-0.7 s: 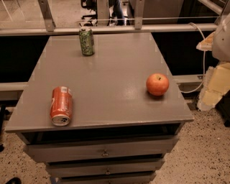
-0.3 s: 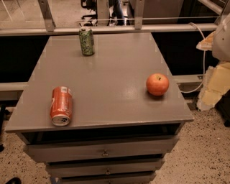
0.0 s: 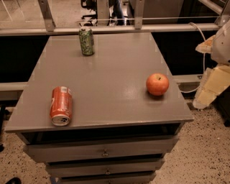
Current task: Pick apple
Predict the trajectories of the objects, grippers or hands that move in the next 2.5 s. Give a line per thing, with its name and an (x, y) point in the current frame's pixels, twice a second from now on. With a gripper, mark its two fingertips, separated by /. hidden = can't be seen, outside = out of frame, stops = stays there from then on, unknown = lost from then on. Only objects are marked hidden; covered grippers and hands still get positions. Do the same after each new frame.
robot gripper: (197, 105)/(196, 49) (187, 101)/(192, 54) (176, 97)/(186, 58) (166, 95)/(178, 61) (158, 98)/(170, 65) (153, 96)/(162, 74)

